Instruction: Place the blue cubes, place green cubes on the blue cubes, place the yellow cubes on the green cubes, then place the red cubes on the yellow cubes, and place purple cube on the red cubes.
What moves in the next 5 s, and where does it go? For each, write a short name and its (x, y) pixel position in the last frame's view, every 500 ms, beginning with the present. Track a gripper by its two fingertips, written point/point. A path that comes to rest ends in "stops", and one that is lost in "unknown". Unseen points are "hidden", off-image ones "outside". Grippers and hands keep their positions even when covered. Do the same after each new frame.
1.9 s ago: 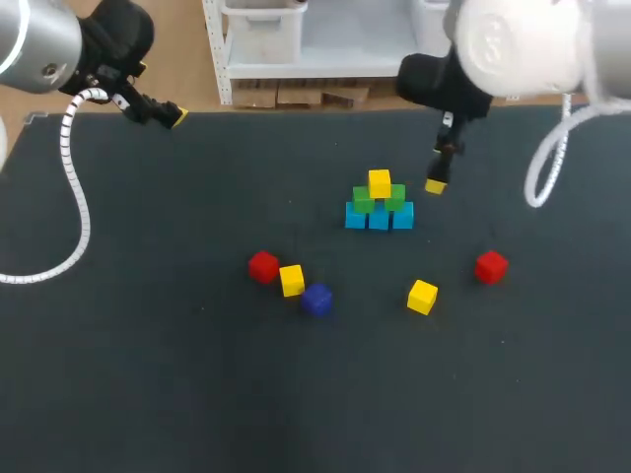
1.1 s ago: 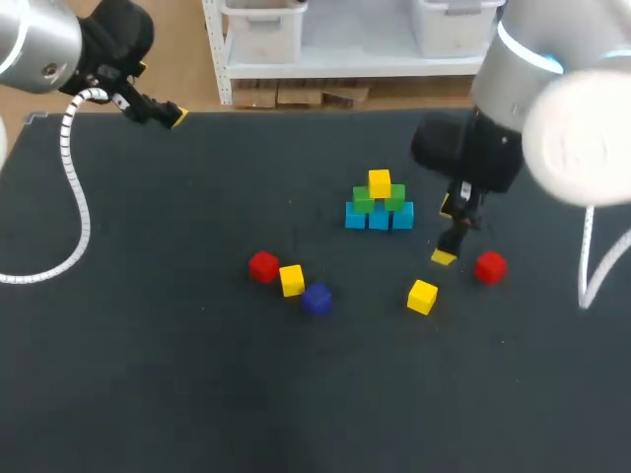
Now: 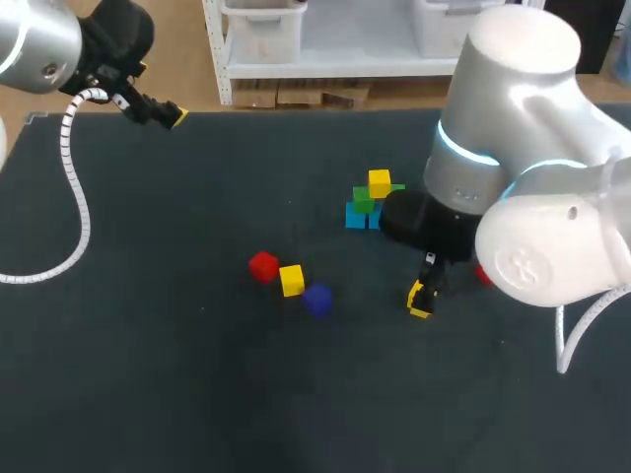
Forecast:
yellow cube: (422, 298) (423, 298) (430, 263) (438, 228) (439, 198) (418, 191) (408, 185) (405, 182) stops
robot's right gripper: (420, 312)/(430, 275) (423, 306)/(427, 290) (432, 295)/(434, 279) (465, 233)/(463, 216) (444, 207)/(441, 189) (421, 198)/(419, 182) (412, 193)/(410, 177) (408, 188)/(405, 173) (404, 189)/(402, 174) (403, 188)/(401, 173) (404, 194)/(401, 167)

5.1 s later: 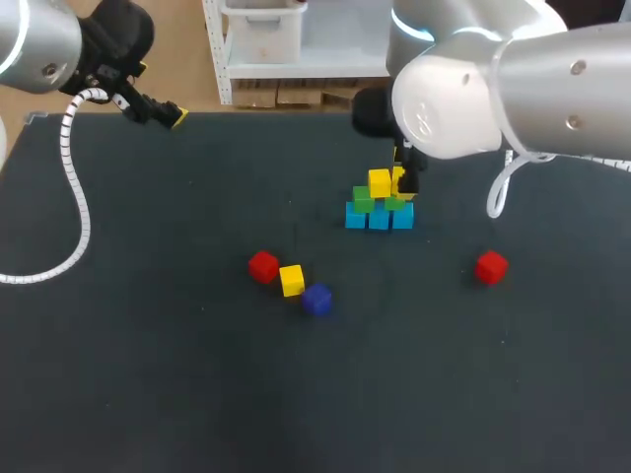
robot's right gripper: (404, 196)/(401, 164) (417, 191)/(416, 149) (413, 192)/(411, 160) (412, 186)/(410, 166) (413, 186)/(411, 167) (414, 185)/(412, 168) (414, 184)/(411, 170) stops

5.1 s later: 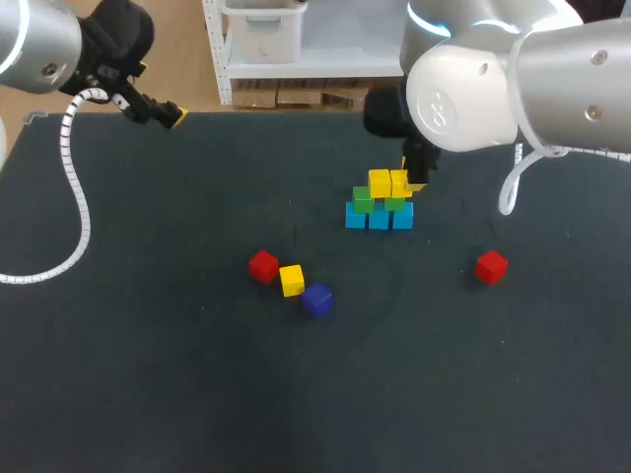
robot's left gripper: (142, 71)/(179, 114) (142, 71)/(179, 114) (142, 71)/(179, 114) (142, 71)/(179, 114) (142, 71)/(179, 114) (142, 71)/(179, 114) (142, 71)/(179, 114) (142, 71)/(179, 114) (142, 71)/(179, 114) (179, 89)/(205, 144) (248, 159)/(256, 211)
robot's right gripper: (412, 189)/(409, 174) (413, 192)/(410, 168) (436, 169)/(437, 127) (467, 142)/(476, 101) (495, 123)/(510, 81) (520, 104)/(542, 63) (530, 105)/(552, 65) stops

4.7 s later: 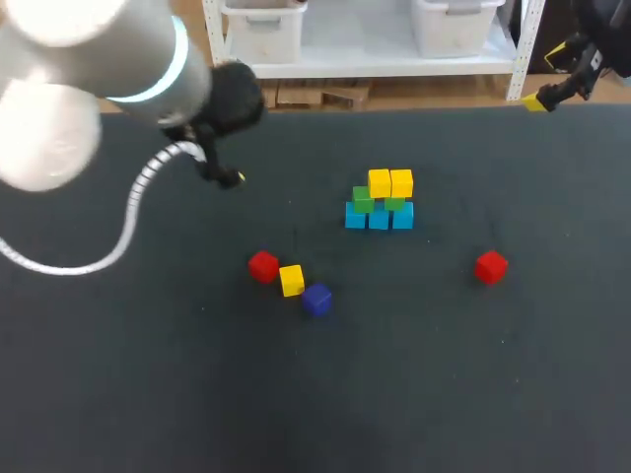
yellow cube: (292, 281) (292, 281) (292, 281) (292, 281) (292, 281) (292, 281) (292, 281) (295, 271) (292, 247) (288, 200) (324, 178)
robot's left gripper: (215, 115)/(231, 172) (253, 169)/(263, 217) (274, 203)/(281, 250) (283, 234)/(283, 278) (297, 248)/(290, 292) (296, 249)/(292, 291) (294, 256)/(290, 295) (293, 267)/(292, 280) (292, 238)/(290, 253) (287, 192)/(285, 207) (323, 168)/(320, 182)

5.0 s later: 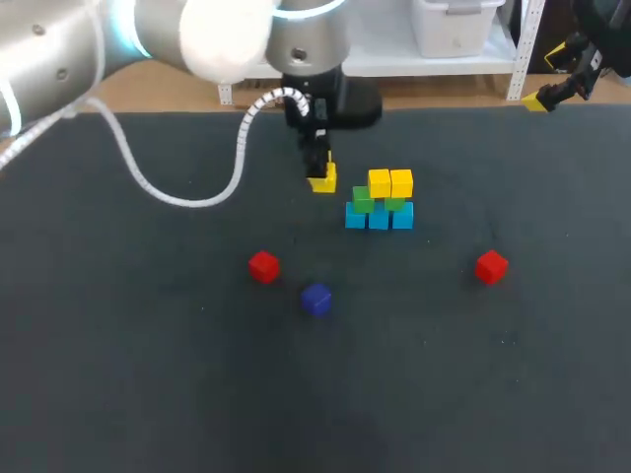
yellow cube: (324, 178) (347, 175) (349, 176) (356, 180) stops
robot's left gripper: (323, 168)/(320, 182) (347, 166)/(344, 179) (346, 167)/(347, 179) (355, 172)/(356, 184) (357, 172)/(358, 184) (358, 174)/(358, 186) (358, 174)/(359, 192) (348, 146)/(349, 181) (313, 142)/(301, 175) (279, 177)/(248, 207) (270, 210)/(241, 248)

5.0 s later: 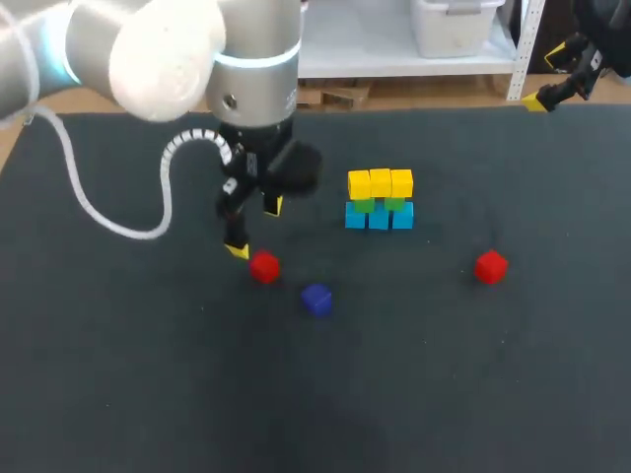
red cube: (263, 267) (263, 267) (263, 267) (263, 267) (263, 267) (263, 267) (263, 267) (264, 267) (275, 242) (285, 217) (309, 189)
robot's left gripper: (270, 210)/(241, 248) (271, 225)/(242, 269) (268, 222)/(240, 271) (269, 227)/(239, 276) (281, 225)/(250, 268) (282, 239)/(248, 275) (282, 247)/(247, 282) (278, 258)/(258, 277) (276, 260)/(265, 273) (278, 212)/(272, 226) (316, 178)/(313, 193)

